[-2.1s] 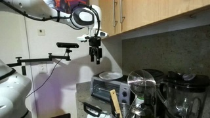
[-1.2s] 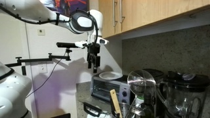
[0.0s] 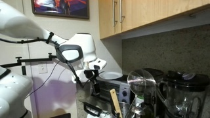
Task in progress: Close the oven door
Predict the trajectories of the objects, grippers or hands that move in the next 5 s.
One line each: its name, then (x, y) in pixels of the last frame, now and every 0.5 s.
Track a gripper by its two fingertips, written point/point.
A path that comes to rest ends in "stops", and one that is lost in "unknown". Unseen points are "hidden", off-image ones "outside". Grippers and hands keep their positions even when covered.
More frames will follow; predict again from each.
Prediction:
glass toaster oven door: (96, 105) (96, 105) (96, 105) (96, 105) (96, 104) (98, 99) (100, 92) (104, 89) (105, 89) stops
gripper: (98, 96)/(94, 88) (98, 108)/(94, 98) outside/(91, 107) outside/(90, 115) outside/(90, 114) (96, 117)/(93, 105) (103, 94)/(98, 85) (102, 86)/(97, 79) (103, 91)/(98, 83) (104, 92)/(99, 84) (104, 95)/(99, 87)

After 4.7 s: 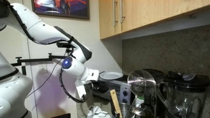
white plate: (112, 76) (112, 76) (113, 75) (114, 74) stops
gripper: (104, 92)/(99, 84) (105, 96)/(101, 88) (112, 92)/(107, 85) (114, 86)/(109, 80) (115, 83)/(110, 77) (114, 80)/(109, 74) (110, 87)/(105, 80) (107, 89)/(103, 81) (108, 83)/(103, 76) (108, 83)/(103, 76) (108, 87)/(104, 80)

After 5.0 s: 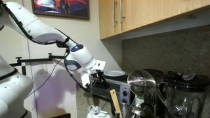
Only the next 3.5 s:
gripper: (108, 87)/(104, 80) (105, 91)/(101, 83) (98, 96)/(94, 88) (103, 100)/(99, 92) (107, 102)/(103, 94) (108, 98)/(104, 91) (107, 101)/(102, 93) (98, 88)/(94, 82)

